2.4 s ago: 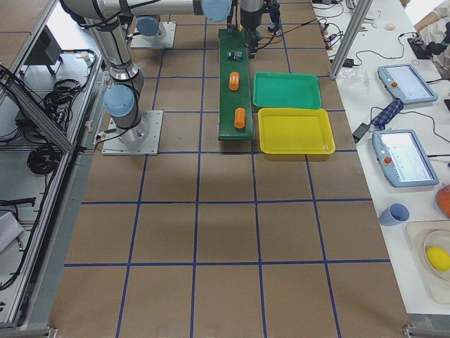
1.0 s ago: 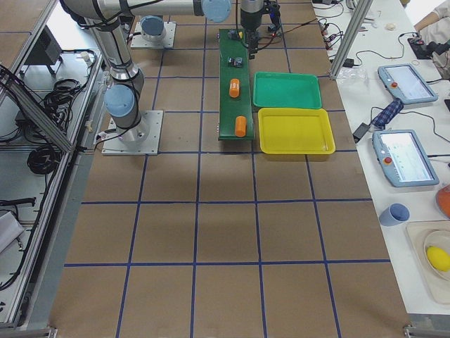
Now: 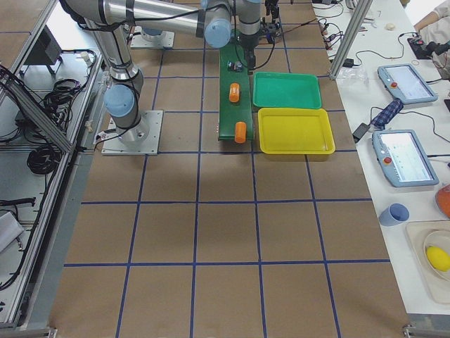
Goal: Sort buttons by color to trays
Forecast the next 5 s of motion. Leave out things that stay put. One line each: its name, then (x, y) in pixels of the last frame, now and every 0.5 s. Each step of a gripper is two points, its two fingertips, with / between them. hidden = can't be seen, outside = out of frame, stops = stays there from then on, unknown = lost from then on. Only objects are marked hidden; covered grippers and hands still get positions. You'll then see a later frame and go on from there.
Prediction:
plain orange cylinder: (240, 132) (232, 160) (231, 163) stops
orange cylinder with white print: (234, 93) (234, 95) (235, 98) (235, 101) (235, 103) (235, 106) (235, 109) (235, 112) (235, 114) (235, 117) (236, 120)
green-capped push button: (236, 67) (236, 69) (236, 71) (236, 74) (236, 76) (236, 79) (236, 81) (236, 83) (236, 85) (236, 88) (236, 91)
green-capped push button: hidden (273, 28) (273, 28) (271, 24) (264, 16) (257, 14) (248, 19) (239, 25) (233, 29) hidden hidden
robot's left gripper: (267, 17)/(272, 24) (268, 21)/(274, 28) (268, 24)/(273, 31) (271, 25)/(273, 28) (267, 15)/(269, 18) (251, 15)/(252, 18) (239, 22)/(238, 25) (234, 26)/(232, 30) (233, 28)/(231, 31) (237, 20)/(233, 27) (247, 10)/(243, 17)
robot's right gripper: (247, 62)/(251, 77) (246, 76)/(249, 90) (242, 78)/(245, 92) (240, 84)/(243, 98) (240, 87)/(243, 100) (244, 84)/(247, 98) (245, 84)/(247, 98) (243, 88)/(246, 102) (243, 91)/(246, 105) (244, 88)/(246, 101) (242, 84)/(244, 97)

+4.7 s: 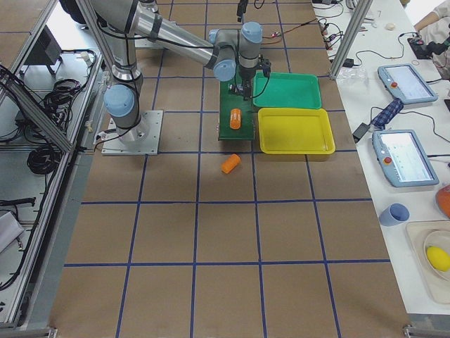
plain orange cylinder: (231, 163) (231, 163) (231, 163) (231, 163) (231, 163) (231, 164) (236, 170) stops
orange cylinder with white print: (236, 118) (236, 121) (236, 124) (236, 128) (236, 132) (234, 137) (226, 150) (222, 156) stops
green-capped push button: (236, 89) (236, 92) (236, 94) (236, 97) (247, 92) (260, 89) (269, 96) (274, 99) stops
yellow-capped push button: hidden hidden hidden hidden hidden (236, 69) (237, 72) (237, 74) (237, 77) (237, 79) (237, 81)
yellow-capped push button: hidden hidden hidden hidden hidden hidden hidden (254, 20) (247, 20) (240, 20) hidden
robot's left gripper: (242, 15)/(238, 23) (250, 9)/(246, 16) (258, 13)/(254, 19) (260, 22)/(257, 27) (260, 27)/(257, 31) (259, 30)/(256, 33) (256, 32)/(255, 34) (259, 27)/(258, 29) (259, 13)/(259, 15) (244, 13)/(244, 15) (238, 23)/(239, 26)
robot's right gripper: (244, 87)/(246, 100) (242, 84)/(243, 97) (241, 86)/(242, 99) (242, 89)/(243, 100) (244, 92)/(245, 98) (268, 83)/(270, 88) (281, 81)/(283, 87) (279, 78)/(281, 90) (268, 73)/(270, 85) (247, 86)/(248, 98) (248, 81)/(249, 94)

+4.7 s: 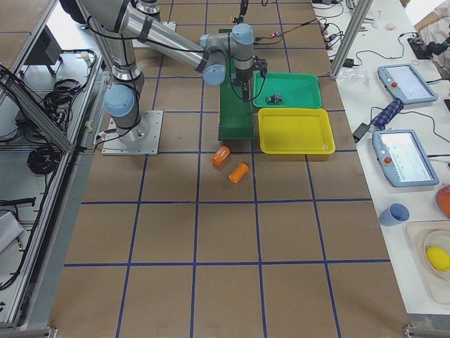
yellow-capped push button: (237, 80) (237, 82) (237, 84) (237, 86) (237, 89) (237, 91) (237, 94) (237, 96) (237, 98) (241, 100) (259, 99)
yellow-capped push button: (238, 20) hidden hidden hidden hidden hidden hidden hidden hidden (236, 38) (237, 40)
robot's left gripper: (240, 18)/(240, 20) (238, 23)/(238, 26) (238, 23)/(238, 27) (238, 18)/(238, 25) (239, 3)/(239, 11) outside outside stops
robot's right gripper: (245, 89)/(246, 101) (246, 78)/(247, 92) (245, 84)/(246, 97) (243, 86)/(245, 100) (242, 87)/(244, 101) (242, 87)/(243, 101) (242, 87)/(243, 101) (242, 88)/(243, 102) (241, 93)/(242, 106) (243, 99)/(243, 104) (256, 95)/(257, 100)

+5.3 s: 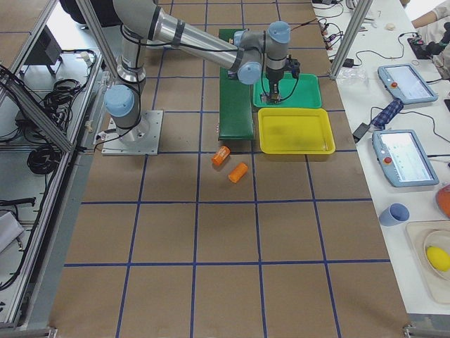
yellow-capped push button: (269, 98) (281, 104) (289, 113) (289, 127) (289, 132) stops
green-capped push button: (235, 74) (235, 76) (235, 78) (235, 81) (236, 83) (236, 86) (236, 88) (236, 91) (236, 93) (236, 96) (236, 98)
robot's right gripper: (270, 95)/(270, 100) (292, 104)/(293, 109) (291, 100)/(294, 113) (279, 91)/(281, 104) (250, 82)/(251, 95) (240, 91)/(241, 104) (238, 95)/(238, 108) stops

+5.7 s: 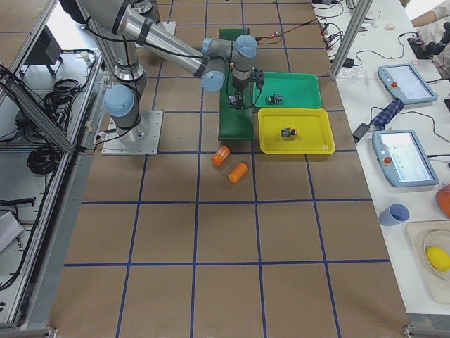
green-capped push button: (236, 101) (236, 104) (236, 106) (245, 103) (260, 95) (270, 90) stops
yellow-capped push button: hidden hidden hidden hidden hidden (238, 76) (238, 78) (238, 81) (238, 83) (238, 86) (238, 88)
robot's right gripper: (237, 95)/(238, 108) (237, 96)/(237, 109) (236, 100)/(237, 111) (243, 101)/(243, 108) (261, 97)/(262, 103) (271, 84)/(272, 90) (272, 81)/(273, 92) (265, 77)/(267, 89) (244, 84)/(247, 96) (239, 94)/(241, 106) (241, 93)/(242, 106)

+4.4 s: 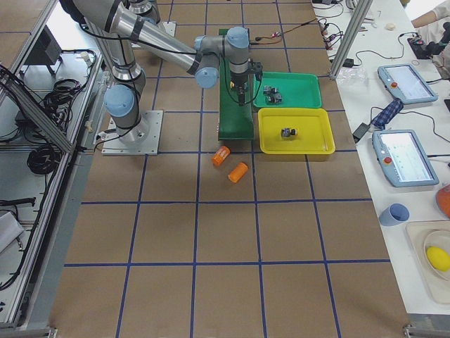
yellow-capped push button: (238, 85) (238, 87) (238, 90) (238, 92) (238, 95) (238, 98) (239, 100) (239, 103) (249, 103) (265, 103) (281, 102)
robot's right gripper: (239, 93)/(242, 105) (240, 94)/(242, 106) (242, 91)/(244, 104) (242, 91)/(244, 105) (242, 91)/(244, 105) (242, 92)/(244, 105) (241, 92)/(243, 106) (240, 96)/(242, 110) (244, 102)/(245, 108) (260, 98)/(261, 103) (285, 101)/(286, 106)

